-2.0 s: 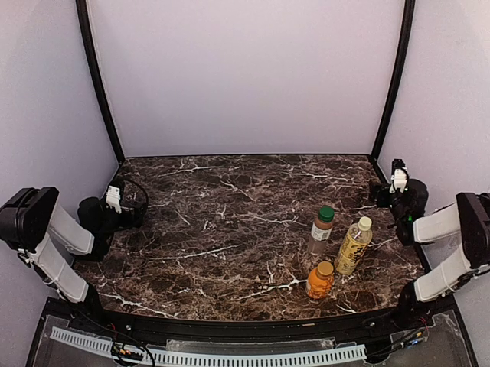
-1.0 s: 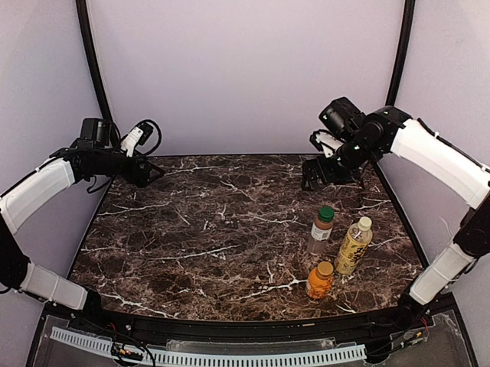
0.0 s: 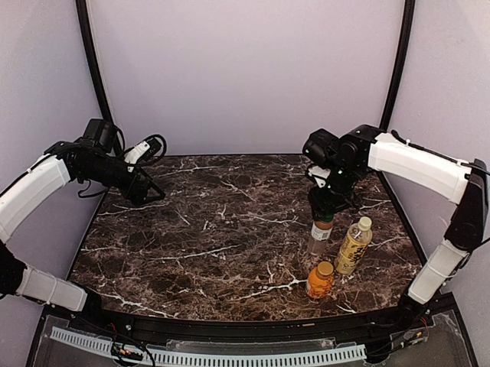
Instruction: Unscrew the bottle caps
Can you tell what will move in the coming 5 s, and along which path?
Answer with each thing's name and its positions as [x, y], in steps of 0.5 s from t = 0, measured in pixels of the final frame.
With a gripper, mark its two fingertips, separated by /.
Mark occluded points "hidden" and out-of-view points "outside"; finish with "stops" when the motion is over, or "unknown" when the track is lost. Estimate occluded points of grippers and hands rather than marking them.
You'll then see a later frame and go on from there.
clear bottle with brown and white label: [321, 232] [305, 226] [208, 178] [184, 175] [182, 173] [178, 171] [177, 170] [174, 182] [172, 207] [174, 197] [168, 161]
green bottle cap: [326, 213] [313, 207] [234, 163] [210, 164] [208, 163] [204, 163] [202, 163] [200, 175] [200, 198] [202, 188] [197, 155]
robot's left gripper: [152, 181]/[164, 196] [153, 176]/[164, 191] [159, 164]/[164, 206] [176, 171]/[179, 207] [176, 171]/[181, 191] [171, 165]/[176, 185] [171, 164]/[175, 184] [172, 172]/[175, 192] [171, 210]/[168, 230] [178, 191]/[178, 211] [163, 146]/[170, 165]
robot's right gripper: [315, 218]/[331, 212] [306, 210]/[317, 207] [222, 163]/[230, 165] [199, 164]/[207, 167] [198, 163]/[207, 166] [202, 159]/[214, 164] [201, 163]/[211, 168] [202, 174]/[209, 175] [202, 211]/[202, 210] [210, 205]/[217, 173] [202, 140]/[224, 141]

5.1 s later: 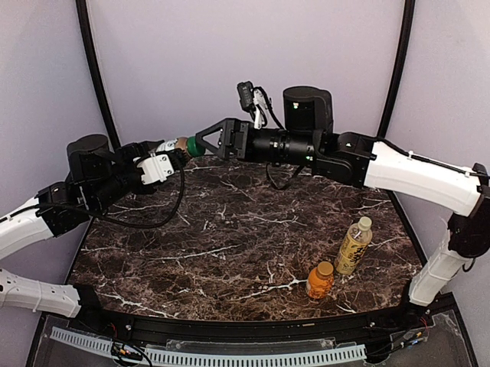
clear bottle with brown and white label: [167, 151] [166, 147] [166, 157] [166, 182] [166, 215] [170, 210] [173, 189] [168, 169] [168, 168] [168, 185] [166, 219]
green bottle cap: [196, 146] [195, 142] [196, 150] [195, 175] [195, 209] [199, 204] [202, 182] [198, 162] [198, 161] [198, 177] [195, 215]
robot's left gripper: [162, 142]/[169, 160] [162, 136]/[170, 155] [164, 141]/[171, 159] [172, 184]/[173, 205] [173, 210]/[170, 231] [175, 209]/[173, 230] [176, 182]/[179, 202] [168, 159]/[174, 178] [168, 159]/[174, 178] [171, 170]/[176, 190] [174, 213]/[171, 234]
robot's right gripper: [197, 138]/[219, 142] [191, 140]/[205, 144] [192, 145]/[201, 146] [194, 188]/[197, 172] [199, 217]/[195, 197] [197, 220]/[193, 170] [206, 159]/[230, 140] [197, 157]/[218, 159] [195, 158]/[206, 160] [193, 175]/[201, 168] [198, 227]/[195, 208]

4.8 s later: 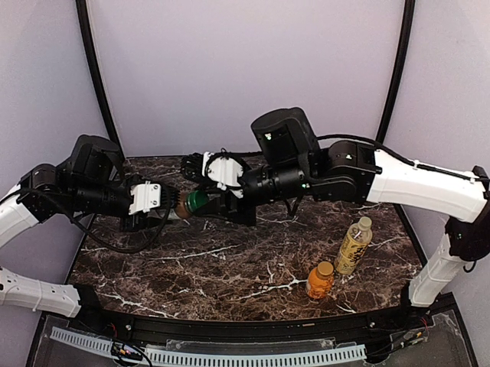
clear bottle with brown and white label: [168, 209] [165, 224] [165, 225] [169, 210] [180, 181] [175, 170] [176, 170] [178, 173] [251, 169] [263, 182] [266, 180]
green bottle cap: [197, 203] [195, 222] [198, 222] [215, 234] [263, 267] [282, 269] stops
robot's left gripper: [173, 202]/[172, 222] [174, 220]/[170, 240] [174, 222]/[170, 242] [177, 210]/[175, 230] [171, 177]/[176, 195] [169, 173]/[176, 190] [178, 176]/[182, 193] [177, 172]/[184, 199] [160, 168]/[176, 203] stops
robot's right gripper: [194, 212]/[196, 195] [201, 233]/[195, 215] [200, 233]/[189, 191] [203, 217]/[210, 156] [241, 153]/[272, 142] [228, 171]/[251, 157] [182, 162]/[196, 142] [184, 152]/[191, 142] [248, 144]/[259, 139] [256, 168]/[266, 163] [249, 172]/[274, 159]

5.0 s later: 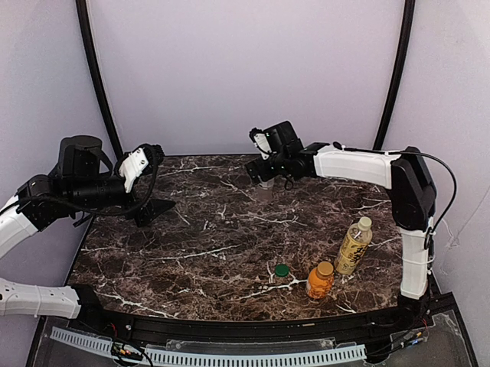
small orange bottle: [320, 281] [320, 281] [320, 281] [320, 281] [320, 281] [320, 281] [320, 281] [320, 281] [271, 241] [196, 176] [188, 172]
robot's left gripper: [157, 169]/[174, 203] [145, 183]/[164, 211] [120, 215]/[142, 223] [114, 213]/[136, 218] [115, 213]/[136, 218] [116, 213]/[136, 218] [117, 213]/[137, 219] [118, 213]/[138, 219] [121, 189]/[139, 207] [158, 173]/[163, 208] [170, 158]/[177, 194]
robot's right gripper: [249, 171]/[274, 158] [256, 148]/[279, 137] [280, 280]/[292, 251] [296, 265]/[318, 245] [310, 275]/[332, 258] [317, 276]/[332, 265] [321, 280]/[335, 269] [322, 278]/[333, 269] [290, 231]/[302, 224] [207, 176]/[218, 172] [192, 169]/[200, 166]

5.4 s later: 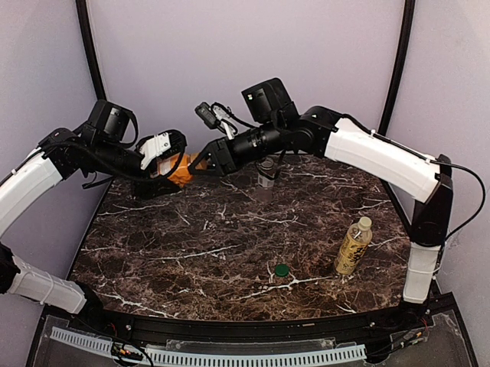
small orange bottle: [180, 168] [175, 166] [179, 169] [179, 167] [180, 168] [181, 170] [179, 189] [184, 194] [184, 167] [178, 151] [178, 150]
robot's left gripper: [175, 168]/[179, 189] [168, 160]/[174, 183] [167, 157]/[175, 181] [167, 153]/[175, 177] [169, 153]/[176, 178] [170, 154]/[177, 179] [179, 180]/[182, 206] [184, 191]/[186, 216] [175, 154]/[184, 180] [167, 135]/[178, 159] [166, 133]/[177, 157]
robot's right gripper: [191, 171]/[198, 167] [205, 162]/[219, 163] [200, 150]/[211, 157] [196, 164]/[204, 169] [195, 165]/[202, 169] [195, 163]/[201, 168] [192, 187]/[196, 173] [192, 191]/[192, 183] [208, 145]/[229, 144] [198, 148]/[209, 153] [196, 149]/[206, 154]

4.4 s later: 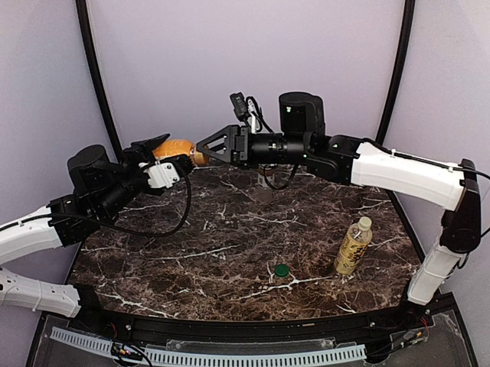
small orange bottle: [178, 151] [178, 150] [178, 155] [179, 175] [176, 201] [178, 204] [184, 179] [183, 161] [181, 158] [184, 167] [181, 201]
robot's left gripper: [167, 135]/[178, 159] [166, 133]/[177, 157] [168, 137]/[178, 160] [174, 163]/[180, 190] [180, 197]/[181, 224] [186, 197]/[186, 224] [178, 162]/[186, 188] [172, 145]/[183, 170] [172, 144]/[183, 169] [174, 149]/[184, 174] [183, 193]/[184, 221]
robot's right gripper: [198, 148]/[209, 153] [196, 149]/[206, 154] [197, 155]/[203, 158] [195, 181]/[200, 170] [200, 214]/[198, 195] [194, 226]/[189, 174] [218, 148]/[242, 127] [199, 158]/[214, 160] [198, 156]/[207, 159] [198, 163]/[204, 162] [202, 217]/[201, 198]

